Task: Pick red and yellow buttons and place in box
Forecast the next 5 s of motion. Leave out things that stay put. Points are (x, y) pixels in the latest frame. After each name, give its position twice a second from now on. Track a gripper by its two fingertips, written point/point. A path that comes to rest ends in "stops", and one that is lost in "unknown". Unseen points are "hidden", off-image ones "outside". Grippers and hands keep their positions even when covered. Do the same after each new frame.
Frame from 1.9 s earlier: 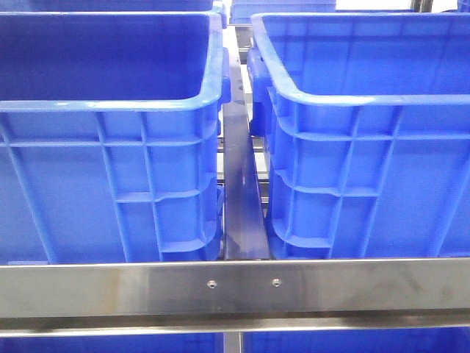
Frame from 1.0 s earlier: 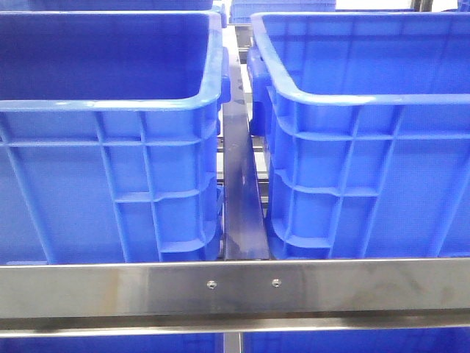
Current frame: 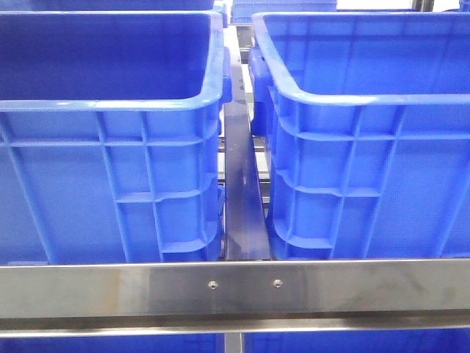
yellow push button: hidden hidden hidden hidden (1, 81) (48, 22) (171, 11) (232, 16) stops
left gripper: outside outside (0, 110)/(13, 112) (0, 140)/(7, 140) (0, 106)/(1, 103) (39, 40)/(60, 31) (157, 36)/(185, 21) (213, 48)/(246, 26) stops

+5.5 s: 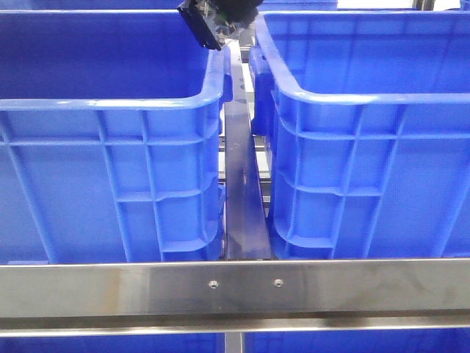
yellow push button: (232, 15) (234, 12) hidden (366, 33) (376, 79) (382, 109) stops
left gripper: (213, 48)/(246, 25) (213, 45)/(246, 22) (193, 14)/(265, 21) (191, 18)/(262, 25) (190, 19)/(261, 26) (190, 20)/(261, 27) (190, 20)/(261, 27) (190, 20)/(260, 28) (190, 18)/(262, 24) (109, 18)/(188, 26) (0, 41)/(72, 46)
right gripper: outside outside outside (369, 9)/(397, 10) (372, 56)/(399, 57) (372, 88)/(400, 88) (367, 85)/(402, 87) (375, 41)/(400, 43) outside outside outside

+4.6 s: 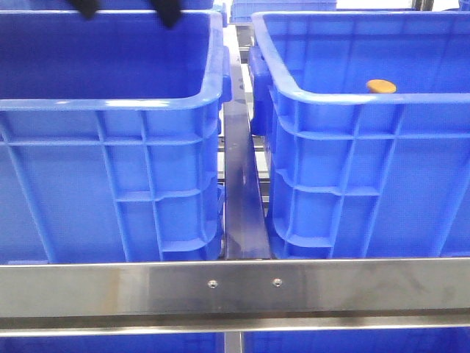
red push button: hidden hidden hidden hidden hidden (156, 8) (213, 7) (216, 7) (216, 7) (217, 3) (289, 1)
left gripper: (89, 18)/(170, 27) (0, 54)/(67, 59) (10, 114)/(56, 116) (43, 127)/(80, 124) (88, 84)/(119, 75) (132, 42)/(158, 26) (197, 34)/(225, 12) (200, 34)/(228, 12) (200, 34)/(228, 12) (172, 19)/(231, 15) (159, 16)/(230, 19)

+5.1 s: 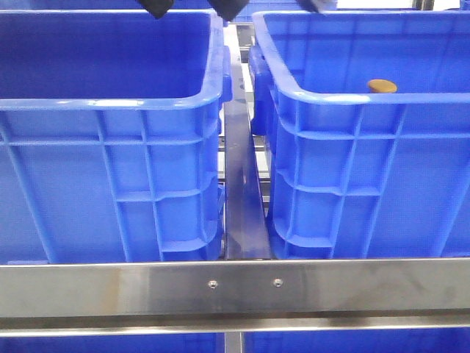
red push button: (320, 1) (396, 23) (410, 56) (408, 93) (407, 106) stops
right gripper: outside (405, 4)/(431, 5) (402, 29)/(429, 30) (398, 68)/(425, 67) (397, 79)/(425, 79) (403, 54)/(432, 52) (411, 7)/(435, 4) outside outside outside outside

